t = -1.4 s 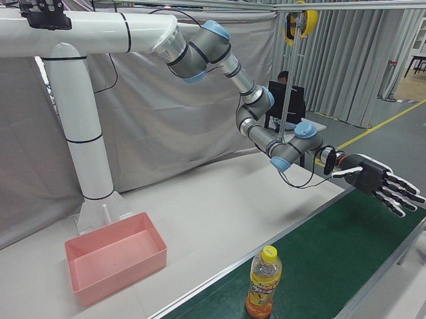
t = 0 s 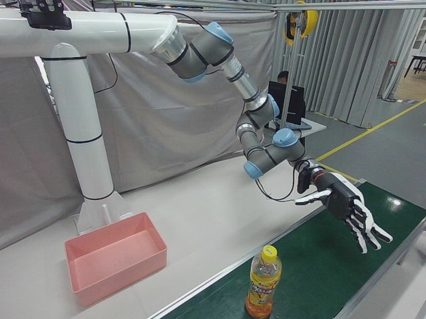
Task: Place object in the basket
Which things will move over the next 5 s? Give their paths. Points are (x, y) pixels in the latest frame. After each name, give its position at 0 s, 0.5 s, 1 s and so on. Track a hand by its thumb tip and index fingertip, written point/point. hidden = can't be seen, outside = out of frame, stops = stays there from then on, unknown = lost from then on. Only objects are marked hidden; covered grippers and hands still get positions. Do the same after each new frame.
yellow-capped drink bottle: (264, 284) (264, 284) (264, 284) (264, 284) (264, 284) (259, 280) (254, 275) (223, 264) (166, 247) (122, 233) (117, 229)
five-fingered robot hand: (296, 202)/(368, 231) (271, 217)/(339, 257) (246, 233)/(311, 283) (235, 242)/(300, 296) (229, 249)/(295, 305) (229, 259)/(276, 300) (232, 270)/(252, 289) (208, 262)/(211, 275) (159, 236)/(153, 257) (120, 216)/(108, 244) (115, 213)/(104, 239)

